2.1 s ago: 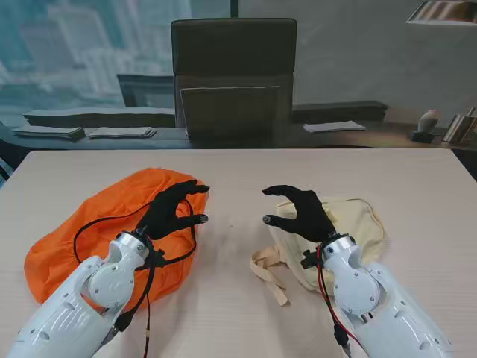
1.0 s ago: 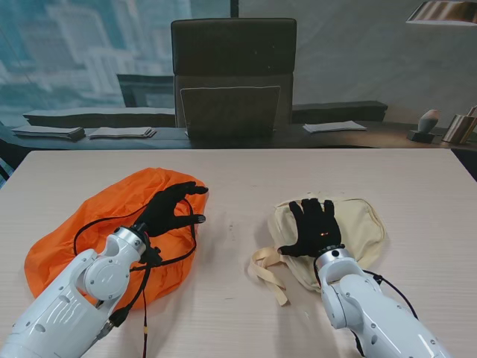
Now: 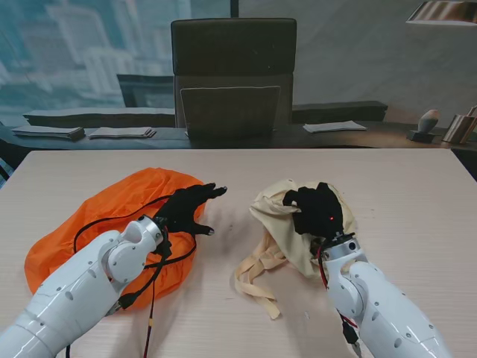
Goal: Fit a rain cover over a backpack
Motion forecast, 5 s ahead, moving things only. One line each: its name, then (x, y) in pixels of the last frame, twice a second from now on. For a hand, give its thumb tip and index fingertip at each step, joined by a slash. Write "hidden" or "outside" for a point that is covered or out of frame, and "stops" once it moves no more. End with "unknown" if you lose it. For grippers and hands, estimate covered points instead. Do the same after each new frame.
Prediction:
orange rain cover: (117, 238) (117, 238) (117, 238) (117, 238) (117, 238) (117, 238) (117, 238) (117, 238) (118, 238) (128, 237) (173, 233)
cream backpack: (305, 230) (288, 238) (286, 240) (283, 233) (268, 197) (262, 193) (255, 194) (258, 181) (267, 160) stops
left hand: (212, 232)/(226, 189) (243, 225)/(264, 177) (248, 229)/(274, 194) (249, 207)/(259, 184) (233, 181)/(226, 159) (230, 180)/(221, 159) (233, 183)/(224, 161) (219, 202)/(214, 173) (198, 232)/(197, 195) (213, 256)/(216, 233) (247, 241)/(257, 222)
right hand: (294, 217)/(285, 201) (289, 223)/(279, 211) (289, 222)/(280, 204) (288, 219)/(282, 186) (297, 222)/(297, 163) (294, 215)/(301, 161) (275, 213)/(281, 177) (279, 189)/(284, 164) (293, 159)/(295, 138) (295, 154)/(296, 132) (296, 153)/(298, 129)

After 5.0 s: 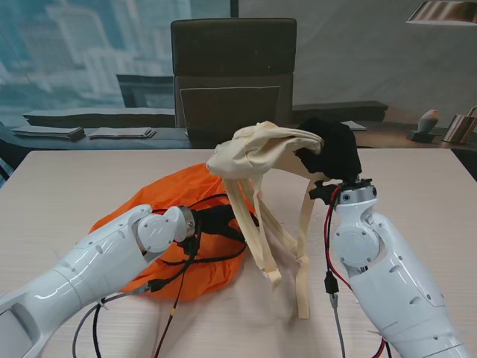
orange rain cover: (173, 233) (177, 233) (179, 233) (183, 238) (187, 242) (188, 243) (188, 244) (190, 245) (191, 243) (188, 237) (184, 233)
cream backpack: (265, 157) (262, 165) (252, 178) (240, 190) (244, 203) (243, 205) (242, 207) (234, 211) (218, 219) (201, 230) (203, 235)
left hand: (247, 241)/(257, 222) (213, 222)/(214, 207) (167, 233)/(172, 203) (165, 225)/(171, 219) (172, 210)/(177, 204) (177, 244)/(183, 208) (171, 237)/(179, 213) (170, 218)/(173, 210) (171, 205)/(171, 196) (174, 204)/(177, 194) (197, 234)/(199, 204)
right hand: (296, 153)/(298, 129) (293, 160)/(296, 135) (284, 171)/(288, 144) (270, 181)/(273, 153) (274, 194)/(276, 169) (273, 197)/(274, 173) (273, 199)/(275, 175) (266, 203)/(266, 180) (246, 212)/(242, 190) (222, 227)/(214, 204) (224, 234)/(216, 210)

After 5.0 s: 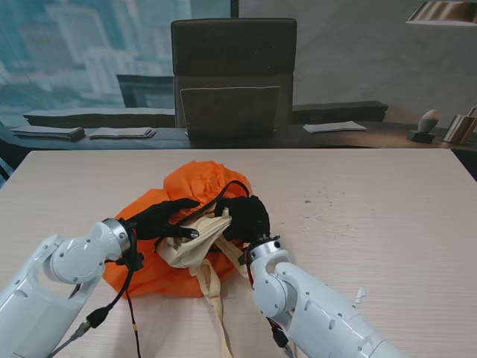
orange rain cover: (184, 233) (185, 225) (192, 217) (189, 211) (185, 211) (189, 215) (190, 218) (197, 223) (206, 227) (213, 227) (212, 226)
cream backpack: (203, 235) (203, 233) (203, 225) (205, 215) (207, 208) (208, 197) (206, 188) (203, 187) (205, 190) (217, 209) (223, 225)
left hand: (197, 234)/(199, 204) (201, 253)/(205, 213) (200, 233)/(202, 202) (193, 217)/(193, 190) (189, 214)/(187, 187) (192, 204)/(183, 177) (189, 196)/(179, 170) (184, 189)/(173, 164) (181, 190)/(172, 165) (195, 215)/(195, 183) (204, 243)/(220, 204)
right hand: (224, 234)/(216, 210) (222, 230)/(215, 207) (218, 229)/(209, 201) (227, 227)/(219, 192) (278, 205)/(275, 189) (271, 238)/(254, 223) (260, 245)/(249, 225) (267, 249)/(260, 233) (275, 251)/(269, 241) (270, 245)/(264, 237) (264, 237)/(259, 227)

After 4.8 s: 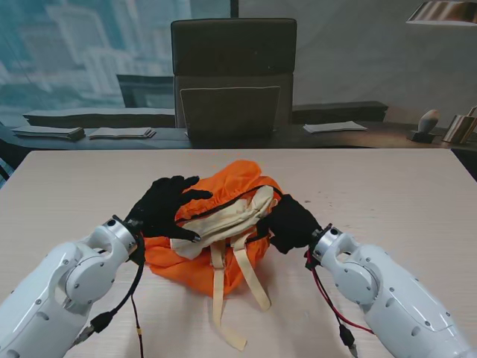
orange rain cover: (213, 226) (211, 226) (210, 226) (209, 225) (211, 223) (212, 228) (215, 231) (216, 225) (219, 223) (228, 220) (234, 219)
cream backpack: (223, 225) (223, 225) (223, 225) (221, 224) (217, 215) (213, 226) (213, 232) (213, 217) (216, 209) (223, 209) (229, 208)
left hand: (199, 239)/(212, 195) (213, 250)/(237, 223) (220, 261)/(245, 240) (220, 257)/(237, 241) (210, 233)/(221, 223) (206, 249)/(217, 238) (208, 256)/(219, 245) (215, 233)/(224, 223) (223, 223)/(231, 213) (224, 236)/(241, 213) (224, 240)/(246, 209)
right hand: (264, 237)/(259, 227) (266, 236)/(259, 226) (266, 236)/(259, 226) (264, 241)/(257, 231) (263, 251)/(256, 242) (274, 234)/(266, 227) (276, 226)/(268, 220) (261, 249)/(253, 245) (260, 257)/(251, 253) (259, 261)/(250, 257) (259, 263)/(250, 260)

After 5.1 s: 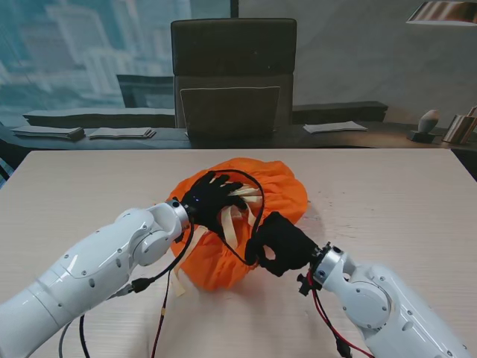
orange rain cover: (234, 219) (236, 222) (236, 224) (233, 226) (232, 229) (229, 229) (228, 228) (230, 226) (230, 225) (228, 227) (227, 229)
cream backpack: (229, 208) (231, 214) (231, 216) (228, 221) (225, 225) stops
left hand: (224, 239)/(246, 207) (220, 238)/(250, 204) (200, 229)/(223, 222) (179, 260)/(202, 255) (165, 265)/(189, 259) (157, 280)/(179, 276) (165, 280)/(171, 275) (169, 265)/(172, 258) (168, 256)/(169, 249) (170, 246)/(167, 237) (180, 235)/(177, 226)
right hand: (259, 263)/(250, 260) (260, 258)/(251, 255) (260, 255)/(252, 253) (260, 255)/(252, 253) (260, 254)/(252, 251) (262, 247)/(255, 243) (263, 245)/(256, 242) (267, 243)/(259, 240) (271, 240)/(264, 237) stops

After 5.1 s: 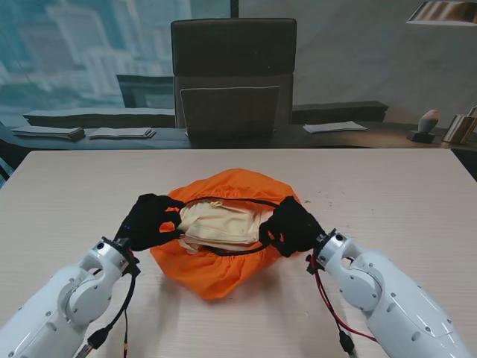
orange rain cover: (227, 230) (230, 230) (236, 231) (237, 232) (237, 232) (238, 232) (234, 231) (231, 226) (233, 222) (237, 218) (238, 222)
cream backpack: (224, 227) (224, 228) (227, 231) (227, 231) (227, 231) (227, 231) (226, 230) (226, 226) (230, 223) (234, 219) (238, 221)
left hand: (181, 233)/(178, 225) (217, 226)/(215, 217) (234, 244)/(238, 232) (223, 248)/(244, 223) (180, 247)/(183, 222) (180, 257)/(183, 234) (165, 242)/(169, 228) (156, 215)/(161, 205) (168, 197)/(172, 187) (180, 201)/(184, 192) (186, 215)/(190, 177)
right hand: (271, 243)/(263, 239) (263, 244)/(256, 242) (263, 236)/(256, 233) (263, 236)/(256, 232) (263, 236)/(256, 232) (263, 236)/(256, 232) (265, 235)/(258, 231) (266, 226)/(259, 223) (272, 213)/(264, 208) (288, 209)/(281, 204) (290, 223)/(275, 189)

